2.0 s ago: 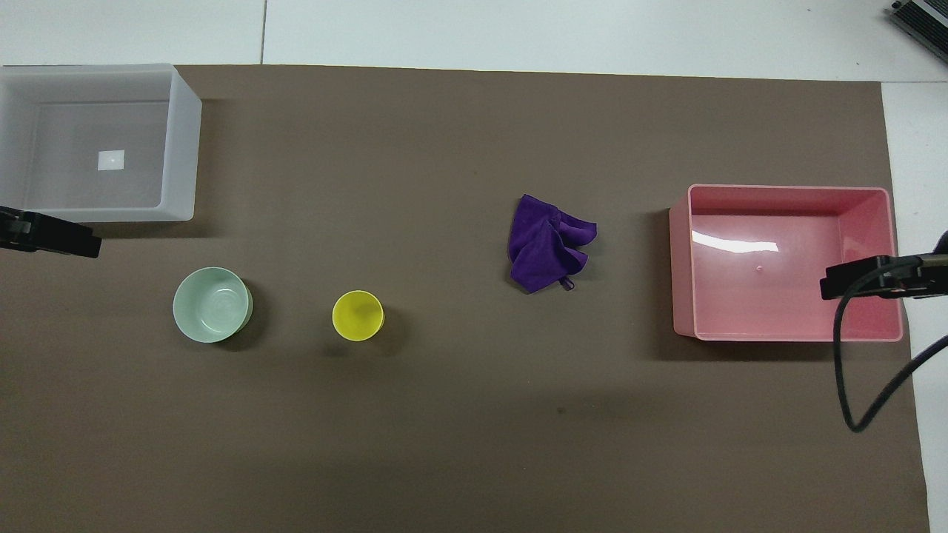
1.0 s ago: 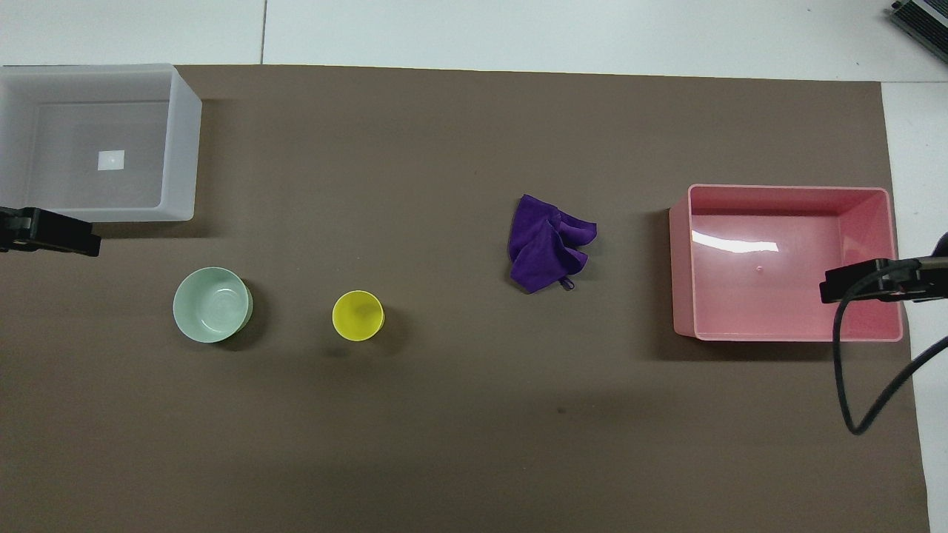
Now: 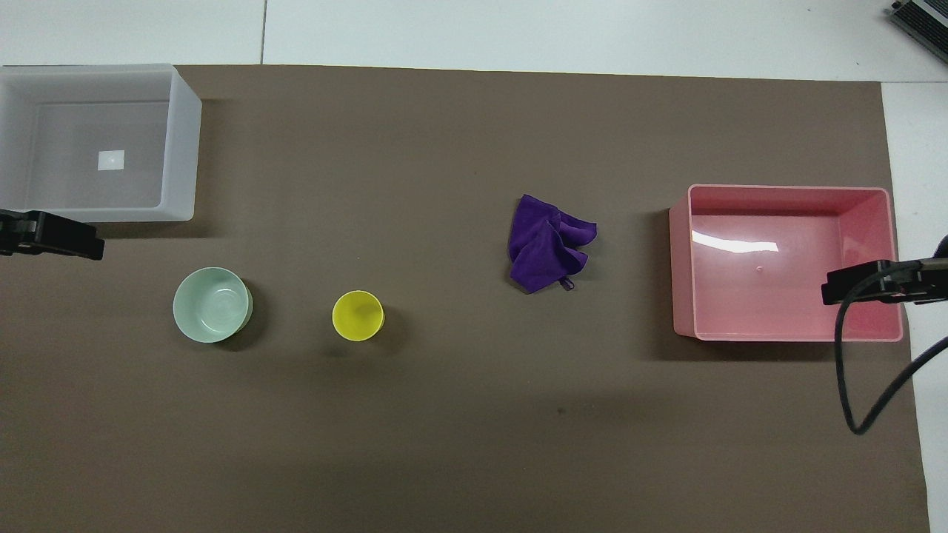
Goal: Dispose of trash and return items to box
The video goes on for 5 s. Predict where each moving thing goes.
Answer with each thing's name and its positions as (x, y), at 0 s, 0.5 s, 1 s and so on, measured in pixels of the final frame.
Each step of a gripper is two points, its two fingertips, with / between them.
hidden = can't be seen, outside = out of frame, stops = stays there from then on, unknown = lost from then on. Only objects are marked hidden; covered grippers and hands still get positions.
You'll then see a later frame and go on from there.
purple cloth: (548, 243) (548, 243) (548, 243) (548, 243) (548, 243) (548, 243) (556, 245) (599, 233) (689, 221) (779, 223) (763, 250)
robot's left gripper: (92, 247)/(8, 244) (86, 246)/(2, 243) (81, 240)/outside (79, 222)/outside (86, 217)/(10, 217) (123, 225)/(58, 223) (166, 255)/(107, 253) (187, 287)/(132, 285) (203, 292)/(150, 291) (214, 299)/(166, 297) (196, 299)/(192, 299)
robot's right gripper: (915, 294)/(829, 294) (912, 290)/(826, 290) (850, 257)/(770, 259) (700, 215)/(635, 215) (585, 213)/(531, 212) (577, 238)/(526, 237) (569, 252)/(545, 252) (593, 239)/(587, 239) (704, 220)/(698, 220) (791, 226)/(785, 226) (767, 259)/(762, 258)

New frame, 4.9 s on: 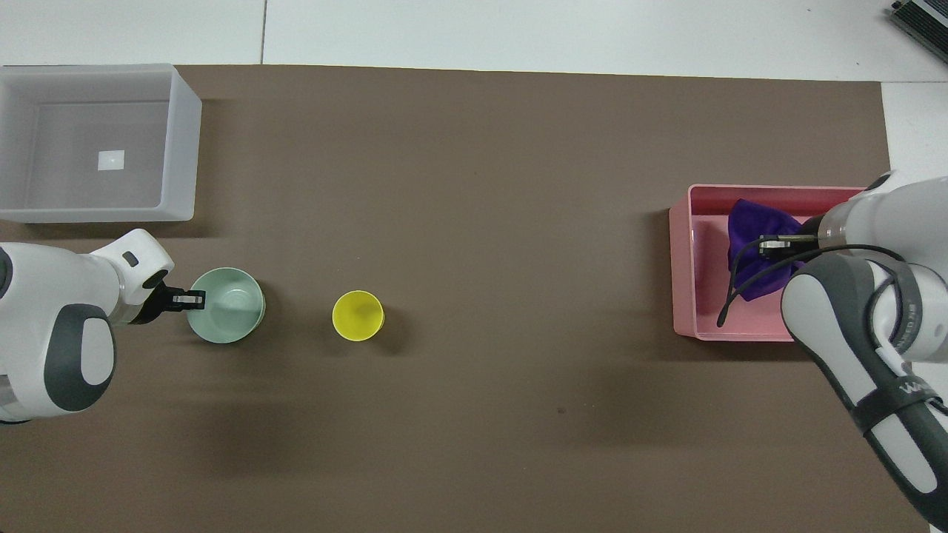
purple cloth: (764, 249) (754, 258) stops
mint green bowl: (225, 305) (197, 270) (152, 216) (100, 149) (80, 116) (90, 118) (99, 130) (106, 145) (108, 152) stops
robot's left gripper: (199, 299)/(188, 299) (174, 276)/(173, 276) (109, 211)/(107, 211) (51, 152)/(50, 152) (27, 116)/(26, 116) (50, 122)/(48, 123) (67, 138)/(66, 138) (73, 155)/(71, 156) (69, 141)/(29, 152) (88, 139)/(28, 148) (200, 192)/(141, 191)
robot's right gripper: (770, 253)/(765, 253) (778, 263)/(755, 261) (829, 244)/(768, 241) (903, 243)/(828, 239) outside/(883, 251) outside/(878, 256) outside/(864, 256) outside/(867, 246) (942, 257)/(857, 252) stops

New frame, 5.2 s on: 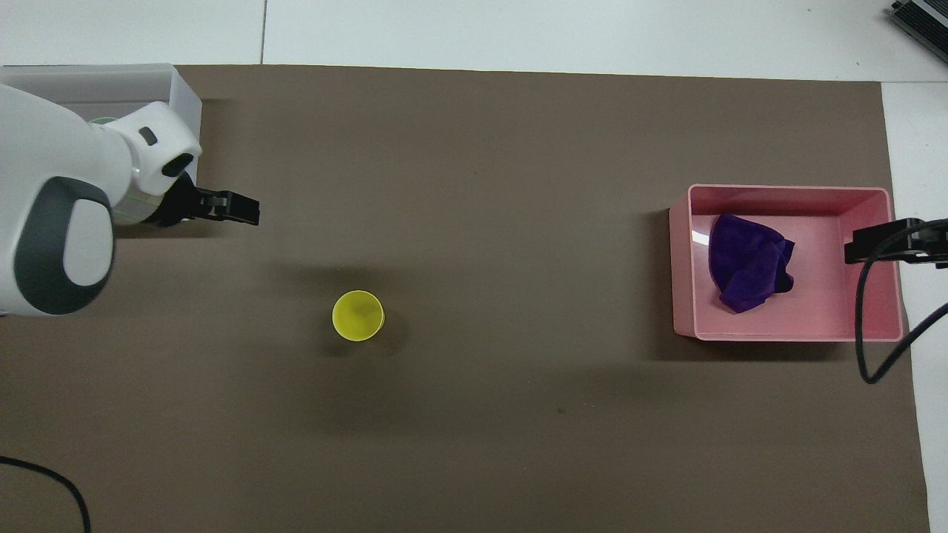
yellow cup: (358, 315) (358, 315) (359, 315) (355, 313) (303, 291) (165, 223) (77, 170) (58, 151) (76, 157) (86, 161) (88, 158)
robot's left gripper: (257, 217)/(199, 212) (352, 276)/(298, 265) (364, 318)/(317, 305) (341, 314)/(339, 314) (288, 286)/(286, 286) (135, 219)/(133, 219) (40, 166)/(38, 166) (25, 150)/(23, 150) (44, 162)/(42, 162) (63, 166)/(61, 167) (60, 158)/(58, 158)
robot's right gripper: (938, 258)/(852, 254) (939, 258)/(853, 253) (937, 258)/(852, 254) (935, 260)/(850, 256) (935, 260)/(849, 256) (934, 260)/(849, 256) (932, 261)/(847, 258) (932, 262)/(847, 258) (928, 262)/(844, 258) (928, 263)/(843, 260) (926, 274)/(842, 270)

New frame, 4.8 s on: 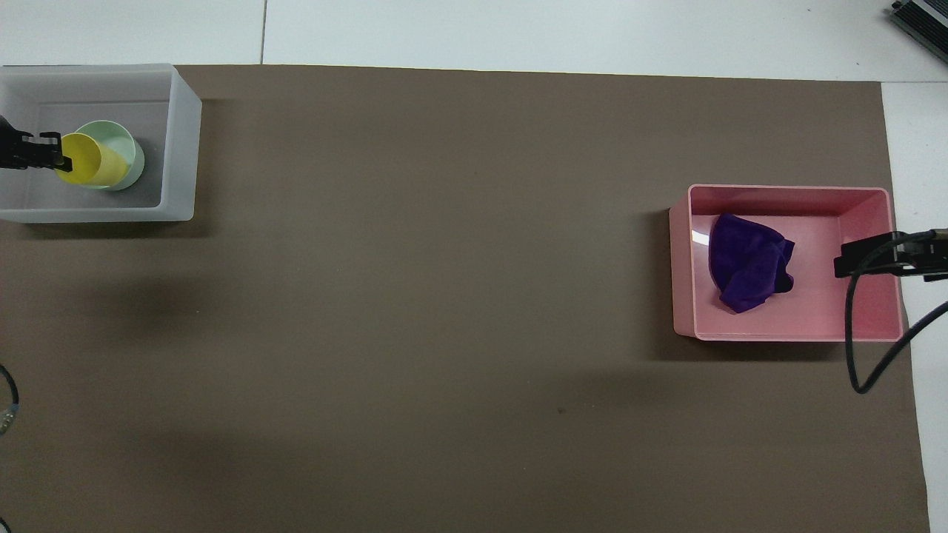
robot's left gripper: (63, 162)/(61, 162) (57, 158)/(55, 159) (57, 161)/(55, 161) (67, 164)/(56, 166) (75, 152)/(29, 157) (115, 160)/(52, 155) (161, 200)/(91, 192) (123, 207)/(45, 197) (126, 231)/(50, 222) (129, 245)/(54, 236) (126, 256)/(50, 247)

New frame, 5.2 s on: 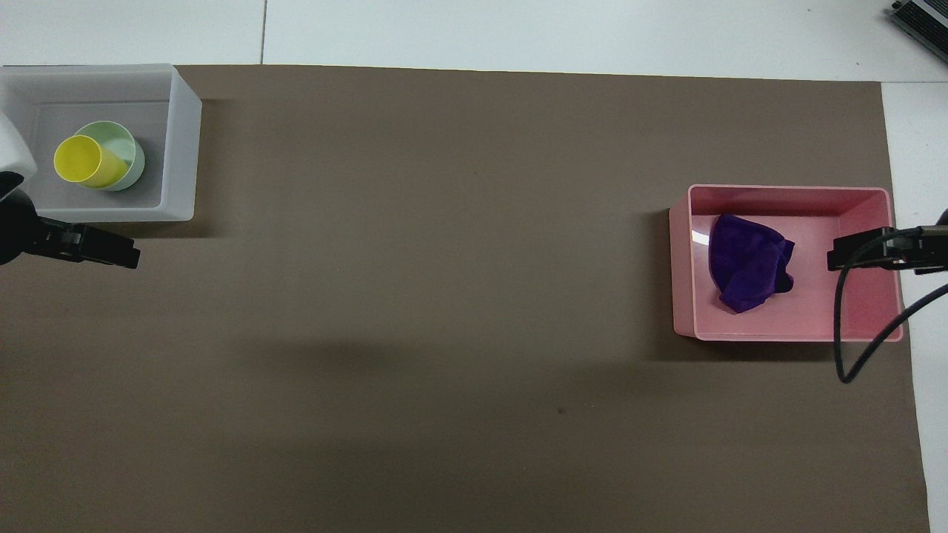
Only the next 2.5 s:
robot's left gripper: (128, 256)/(53, 247) (97, 248)/(18, 242) (95, 248)/(14, 240) (89, 254)/(7, 245) (89, 253)/(8, 245) (100, 256)/(22, 249)

